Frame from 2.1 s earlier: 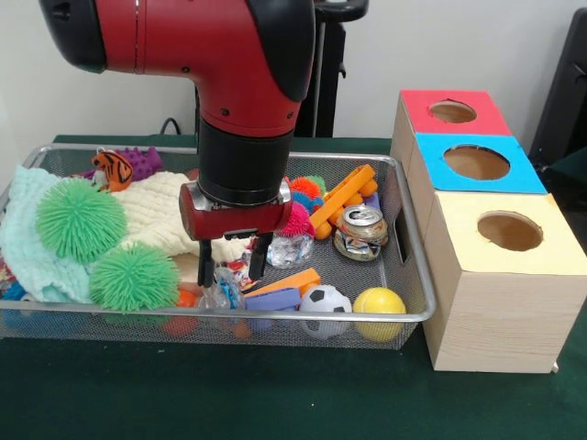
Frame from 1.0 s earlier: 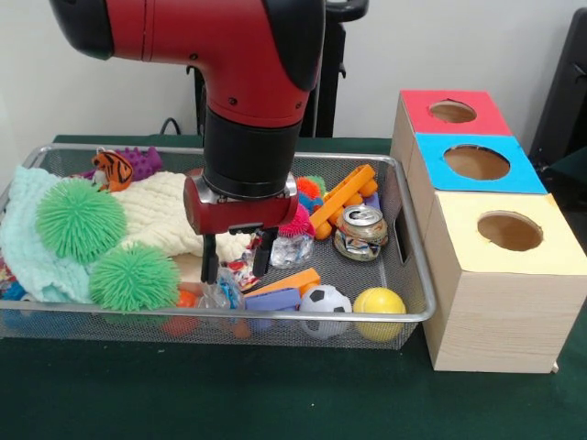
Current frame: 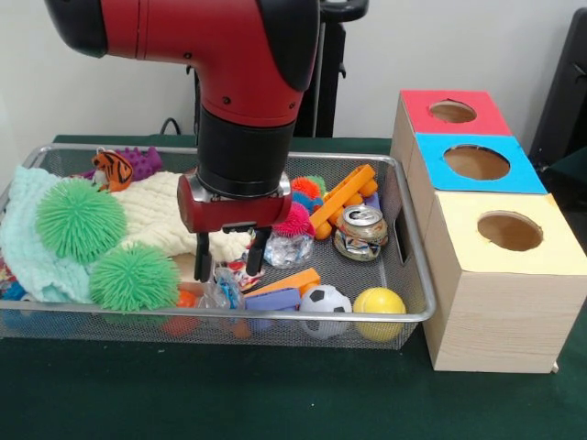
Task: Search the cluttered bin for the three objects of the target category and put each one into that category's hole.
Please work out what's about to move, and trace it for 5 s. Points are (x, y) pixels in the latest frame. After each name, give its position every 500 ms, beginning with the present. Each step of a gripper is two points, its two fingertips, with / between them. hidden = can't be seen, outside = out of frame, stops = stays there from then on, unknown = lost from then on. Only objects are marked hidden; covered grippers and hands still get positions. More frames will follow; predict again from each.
crushed clear plastic bottle: (223, 295) (223, 295) (228, 296) (228, 300) (227, 301) (233, 287) (252, 238) (277, 173) (349, 123) (438, 94) (481, 98)
long orange toy block: (280, 292) (280, 292) (302, 284) (307, 282) stops
purple toy block: (272, 309) (272, 309) (273, 310) (276, 315) (275, 317) (277, 315) (278, 317) (276, 322) stops
yellow tennis ball: (379, 313) (379, 313) (379, 309) (377, 299) (377, 299) (376, 295) stops
robot gripper: (202, 280)/(252, 274) (202, 285)/(251, 279) (203, 302)/(250, 296) (205, 313)/(245, 308) (210, 314)/(236, 311) (216, 301)/(243, 298) (231, 252)/(262, 249) (250, 184)/(284, 182) (320, 136)/(356, 133) (411, 107)/(449, 104) (456, 110)/(493, 108)

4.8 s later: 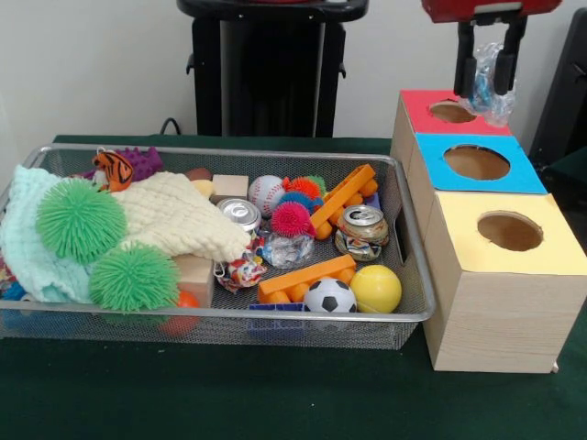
crushed clear plastic bottle: (488, 84) (470, 119) (444, 142) (448, 146) (475, 137) (475, 136) (465, 147) (465, 150) (474, 150) (479, 152) hidden
robot gripper: (463, 97)/(502, 93) (445, 131)/(481, 129) (419, 153)/(453, 154) (423, 157)/(456, 158) (454, 146)/(485, 149) (456, 145)/(484, 150) (445, 157)/(471, 163) (445, 163)/(470, 168) (457, 162)/(482, 168) (460, 162)/(488, 168) (448, 161)/(496, 171)

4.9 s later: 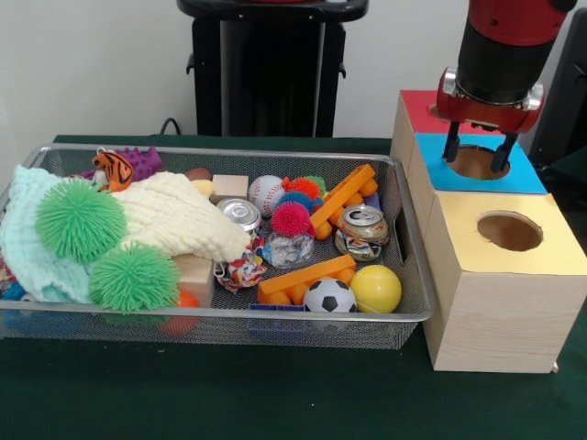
robot gripper: (449, 161)/(496, 171) (448, 161)/(495, 171) (457, 128)/(508, 136) (440, 100)/(494, 110) (361, 97)/(414, 111) (268, 132)/(318, 151) (216, 199)/(266, 221) (256, 252)/(308, 269) (285, 264)/(336, 279) (283, 249)/(334, 263) (276, 232)/(327, 246)

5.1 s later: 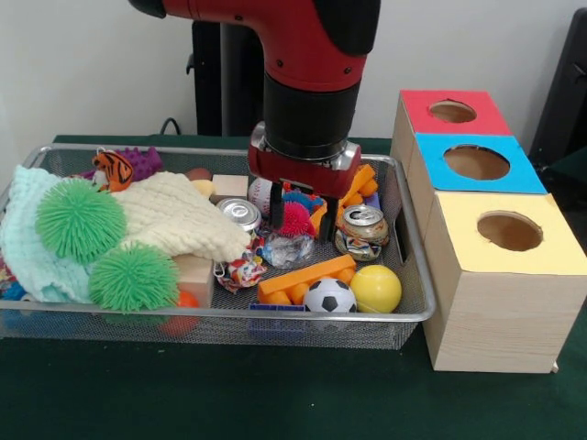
robot gripper: (275, 229)/(326, 243) (274, 236)/(320, 248) (272, 250)/(315, 261) (272, 255)/(313, 265) (273, 259)/(314, 267) (274, 261)/(316, 268) (278, 261)/(319, 268) (301, 259)/(317, 262) (312, 247)/(322, 250) (303, 246)/(337, 254) (302, 246)/(341, 256)

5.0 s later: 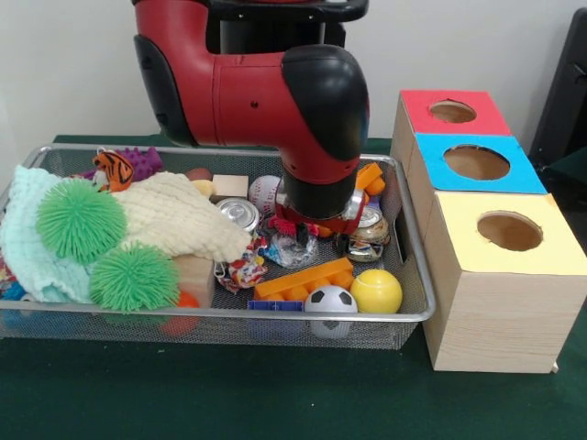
robot gripper: (302, 247)/(341, 256) (301, 247)/(341, 256) (278, 243)/(319, 253) (268, 230)/(309, 242) (259, 223)/(299, 238) (250, 231)/(290, 246) (242, 250)/(283, 265) (270, 240)/(312, 250) (296, 232)/(339, 238) (306, 240)/(350, 247) (309, 247)/(352, 253)

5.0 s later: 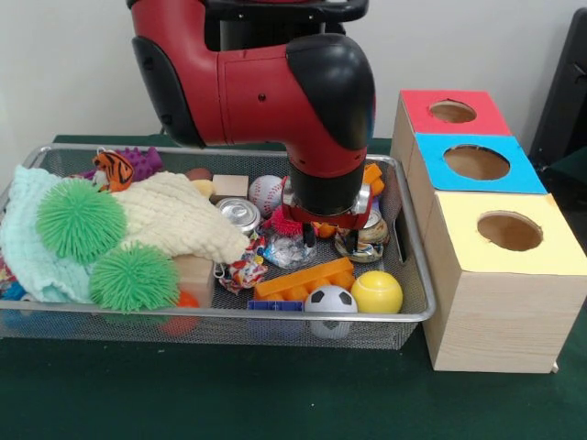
robot gripper: (309, 247)/(352, 253) (305, 247)/(347, 254) (300, 247)/(341, 255) (298, 251)/(340, 257) (283, 252)/(326, 258) (290, 251)/(305, 255) (291, 251)/(301, 254) (276, 247)/(317, 254) stops

